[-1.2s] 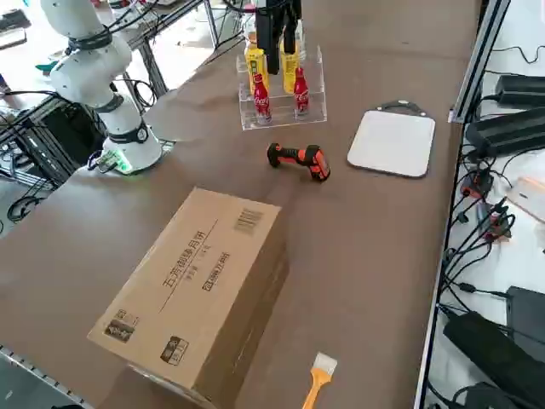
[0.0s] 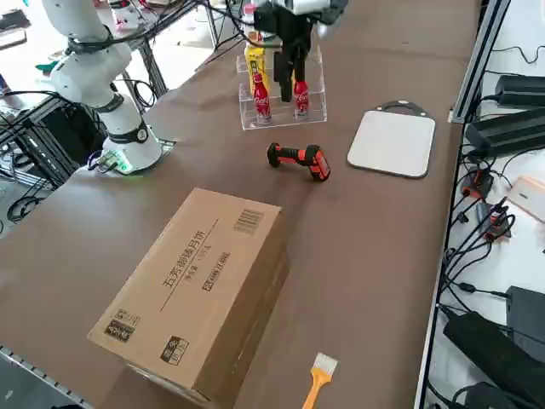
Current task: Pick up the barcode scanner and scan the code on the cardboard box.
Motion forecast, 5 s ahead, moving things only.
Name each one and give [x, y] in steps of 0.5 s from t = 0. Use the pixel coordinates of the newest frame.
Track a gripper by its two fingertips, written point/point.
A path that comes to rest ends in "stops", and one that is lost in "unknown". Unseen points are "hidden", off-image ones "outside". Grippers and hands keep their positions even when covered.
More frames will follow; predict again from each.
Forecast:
red and black barcode scanner: [300, 160] [300, 160] [300, 160] [300, 160] [300, 160] [300, 160] [290, 154] [275, 147] [261, 141] [243, 158] [226, 175]
black robot gripper: [287, 101]/[301, 81] [289, 124]/[300, 105] [291, 147]/[299, 129] [292, 165]/[298, 148] [291, 167]/[296, 152] [290, 168]/[294, 156] [278, 164]/[282, 153] [261, 159]/[266, 147] [244, 154]/[250, 141] [227, 172]/[232, 158] [209, 190]/[215, 174]

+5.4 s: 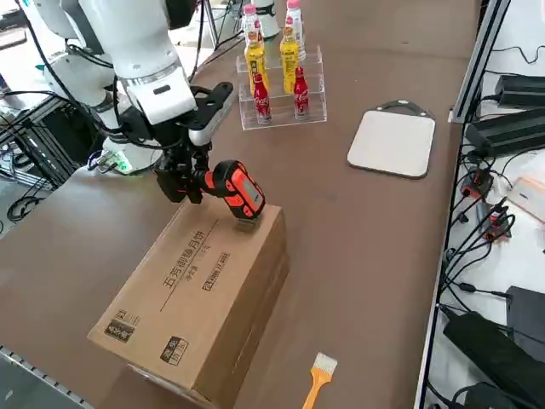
red and black barcode scanner: [213, 187] [224, 160] [236, 133] [267, 130] [294, 139] [290, 154] [286, 170] stops
black robot gripper: [196, 203]/[203, 187] [208, 175]/[214, 160] [219, 148]/[225, 134] [252, 142]/[257, 130] [282, 148]/[285, 137] [278, 163]/[282, 151] [275, 178]/[279, 165] [278, 161]/[287, 144] [282, 135]/[294, 114] [278, 109]/[292, 88] [274, 83]/[290, 62]

